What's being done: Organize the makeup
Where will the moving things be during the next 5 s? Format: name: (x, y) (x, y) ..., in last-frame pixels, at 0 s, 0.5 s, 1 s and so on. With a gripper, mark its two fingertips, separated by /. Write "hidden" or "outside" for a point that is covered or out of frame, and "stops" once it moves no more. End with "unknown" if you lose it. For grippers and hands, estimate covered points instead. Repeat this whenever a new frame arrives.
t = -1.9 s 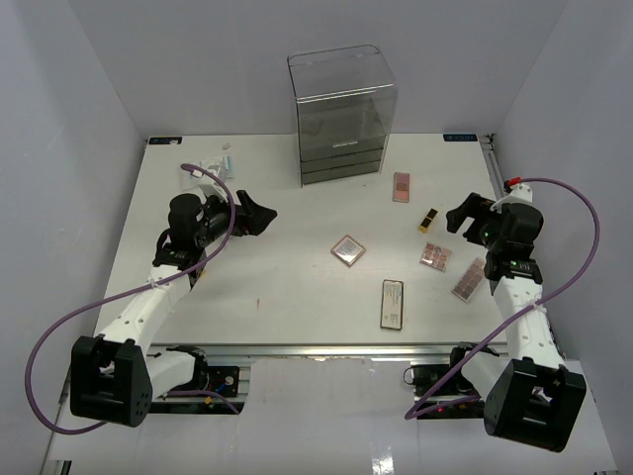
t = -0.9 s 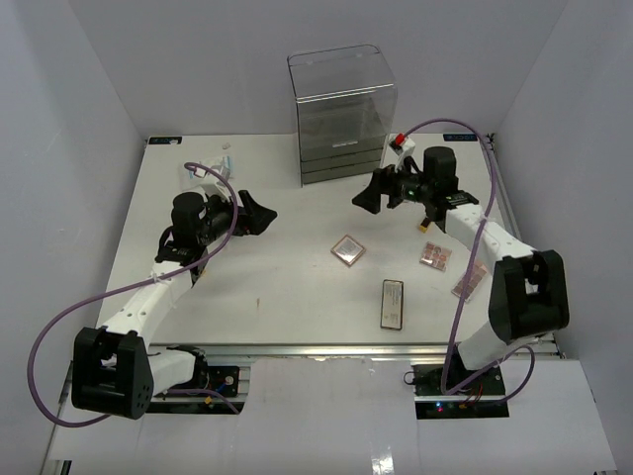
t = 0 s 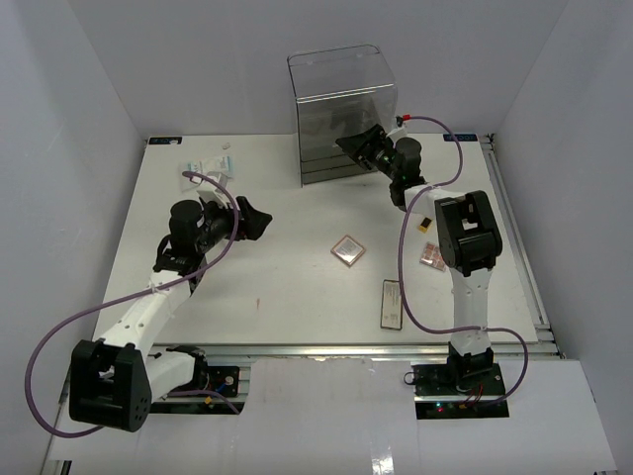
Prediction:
robot's left gripper: (246, 213)/(270, 216) (243, 214)/(267, 217) (251, 216)/(274, 219) (272, 198)/(293, 202) (295, 169)/(315, 171) (311, 146)/(331, 147) (325, 138)/(339, 138) (333, 140)/(335, 140) (334, 139)/(335, 139) (327, 133)/(328, 133) (324, 131)/(325, 131)
robot's right gripper: (338, 140)/(345, 148) (346, 141)/(347, 144) (353, 144)/(353, 145) (366, 138)/(366, 138) (369, 136)/(369, 136) (369, 135)/(369, 136) (368, 135)/(368, 136) (366, 134)/(367, 137) (365, 146)/(372, 151) (361, 165)/(372, 156) (355, 161)/(358, 157)

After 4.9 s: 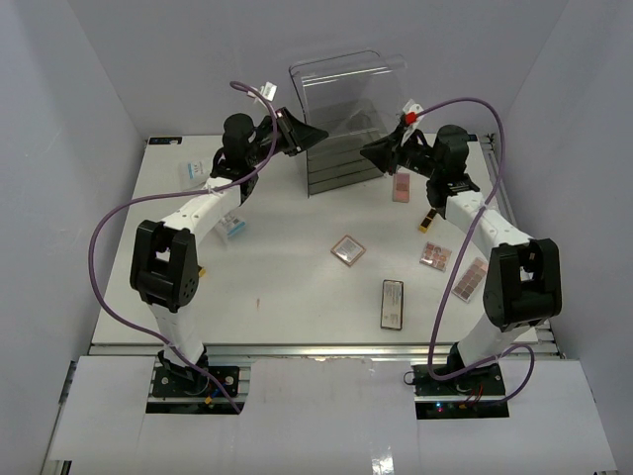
white and blue packet: (226, 223) (226, 223) (226, 223) (226, 223) (226, 223) (226, 223) (226, 223) (226, 223) (226, 223) (230, 221) (268, 210)
robot's left gripper: (325, 132)/(326, 132) (323, 131)/(324, 130) (322, 130)/(323, 130) (318, 129)/(319, 128) (305, 123)/(314, 119) (267, 140)/(282, 140) (233, 212)/(253, 200) (218, 227)/(239, 211) (211, 232)/(228, 216) (222, 222)/(222, 222) (276, 221)/(276, 221)
robot's right gripper: (360, 150)/(363, 147) (353, 160)/(355, 155) (363, 146)/(365, 141) (369, 130)/(370, 126) (369, 125)/(371, 121) (371, 120)/(372, 117) (370, 119)/(370, 117) (371, 121)/(372, 119) (371, 120)/(371, 118) (370, 121)/(371, 119) (371, 115)/(372, 113)

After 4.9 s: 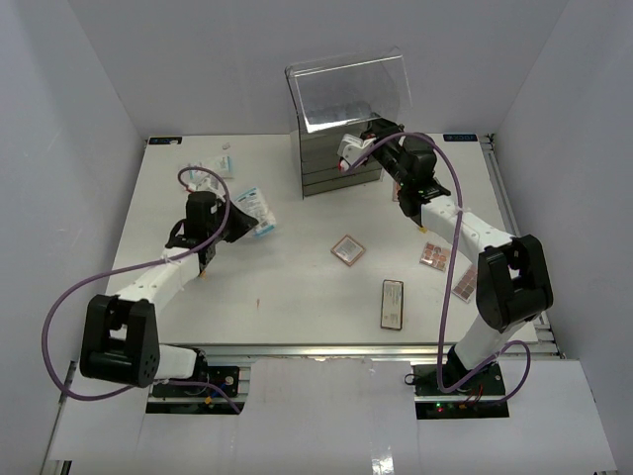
white and blue packet: (255, 213) (319, 199) (344, 155) (335, 139) (329, 121) (331, 126) (331, 137) stops
robot's left gripper: (257, 221)/(257, 221) (319, 214)/(319, 214) (345, 172)/(345, 172) (337, 155)/(337, 155) (337, 138)/(337, 138) (338, 136)/(341, 131) (342, 140)/(347, 130) (333, 191)/(343, 184) (234, 204)/(241, 189) (216, 193)/(218, 174) (213, 186)/(212, 168)

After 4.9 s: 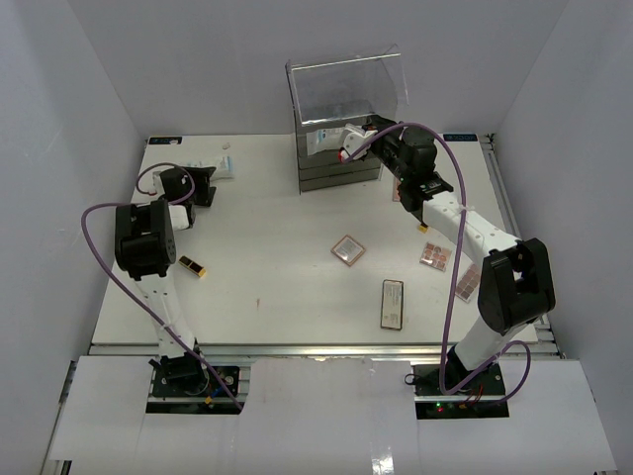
white and blue packet: (206, 171) (206, 171) (211, 181) (264, 182) (320, 177) (335, 151) (332, 130) (333, 120) (329, 120) (326, 127) (324, 131)
robot's left gripper: (213, 187)/(213, 168) (210, 179)/(210, 171) (214, 181)/(214, 181) (243, 180)/(243, 179) (316, 188)/(316, 188) (341, 164)/(341, 164) (337, 143)/(337, 143) (334, 131)/(334, 131) (329, 126)/(329, 126) (328, 126)/(329, 115) (328, 156)/(330, 144)

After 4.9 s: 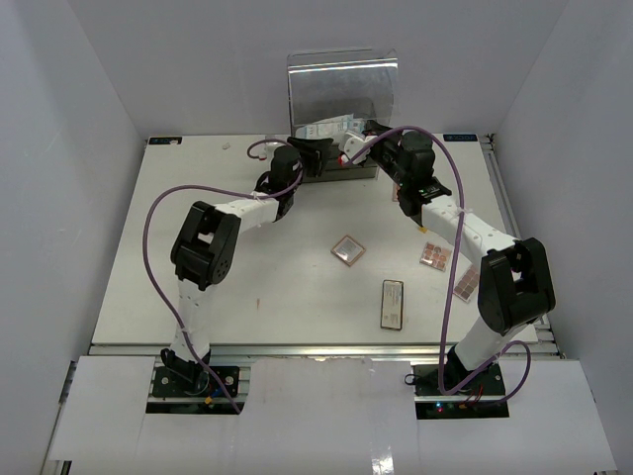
robot's left gripper: (329, 151)/(330, 139) (326, 164)/(329, 151) (294, 200)/(300, 188) (280, 206)/(292, 197) (312, 212)/(323, 202) (328, 184)/(333, 174) (329, 165)/(331, 157) (328, 165)/(330, 159) (332, 161)/(332, 160) (328, 184)/(329, 183) (329, 196)/(329, 196)
robot's right gripper: (368, 123)/(369, 121) (367, 123)/(369, 121) (370, 137)/(372, 134) (373, 185)/(380, 170) (390, 221)/(402, 196) (403, 230)/(412, 215) (404, 229)/(413, 214) (406, 228)/(415, 214) stops

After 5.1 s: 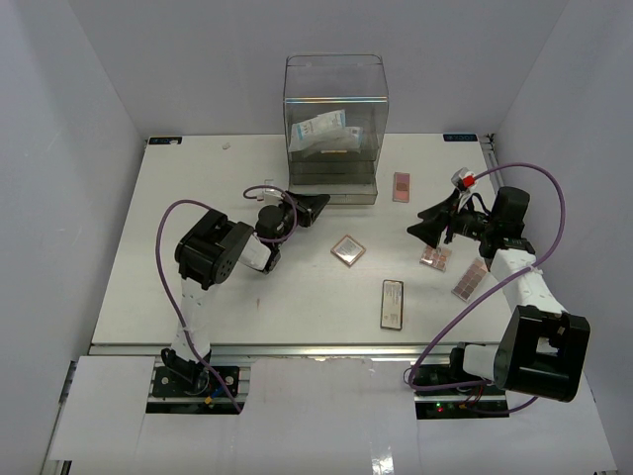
square rose-gold compact: (347, 250) (347, 250) (347, 250) (347, 250) (347, 250) (347, 250) (347, 250) (344, 235) (341, 215) hidden hidden
robot's left gripper: (329, 197)/(329, 196) (324, 207)/(328, 195) (292, 216)/(302, 205) (238, 202)/(264, 199) (209, 215)/(241, 217) stops
robot's right gripper: (407, 227)/(418, 214) (403, 233)/(416, 218) (390, 246)/(405, 226) (368, 257)/(380, 232) (338, 254)/(355, 232) (341, 258)/(360, 239) (339, 259)/(358, 240) (338, 257)/(353, 242) (336, 246)/(346, 224) (336, 191)/(341, 166) (347, 179)/(350, 155)

